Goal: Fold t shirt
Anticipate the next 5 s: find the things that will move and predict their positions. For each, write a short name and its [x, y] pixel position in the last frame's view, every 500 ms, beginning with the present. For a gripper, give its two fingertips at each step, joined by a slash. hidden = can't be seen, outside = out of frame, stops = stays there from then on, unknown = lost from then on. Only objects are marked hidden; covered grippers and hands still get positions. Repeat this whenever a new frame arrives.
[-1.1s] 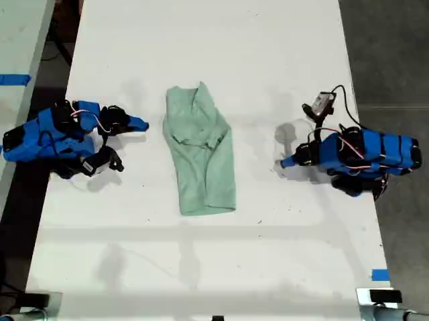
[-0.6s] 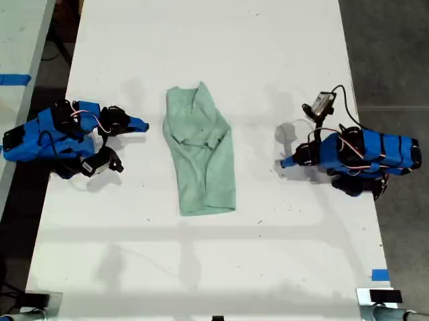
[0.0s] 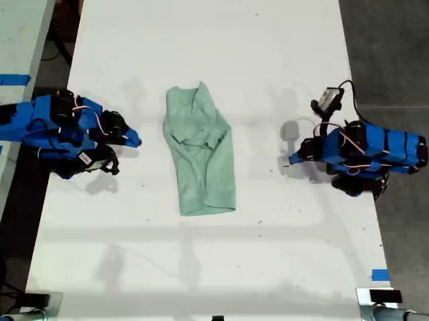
light green t-shirt: [200, 150] [200, 150] [200, 150] [200, 150] [202, 160] [206, 165] [207, 142] [210, 140] stops
robot's left gripper: [142, 143]/[142, 143] [181, 171]/[191, 170] [181, 212]/[193, 213] [189, 214]/[190, 214] [189, 215]/[190, 215] [178, 217]/[179, 217] [187, 120]/[188, 120] [164, 73]/[179, 67] [146, 137]/[147, 136] [149, 154]/[149, 154] [150, 142]/[150, 142]
robot's right gripper: [294, 162]/[294, 162] [269, 171]/[261, 171] [242, 185]/[224, 190] [239, 189]/[221, 195] [225, 205]/[224, 206] [218, 211]/[217, 211] [232, 129]/[229, 130] [277, 92]/[259, 92] [293, 170]/[292, 171] [291, 180]/[289, 181] [290, 177]/[288, 181]

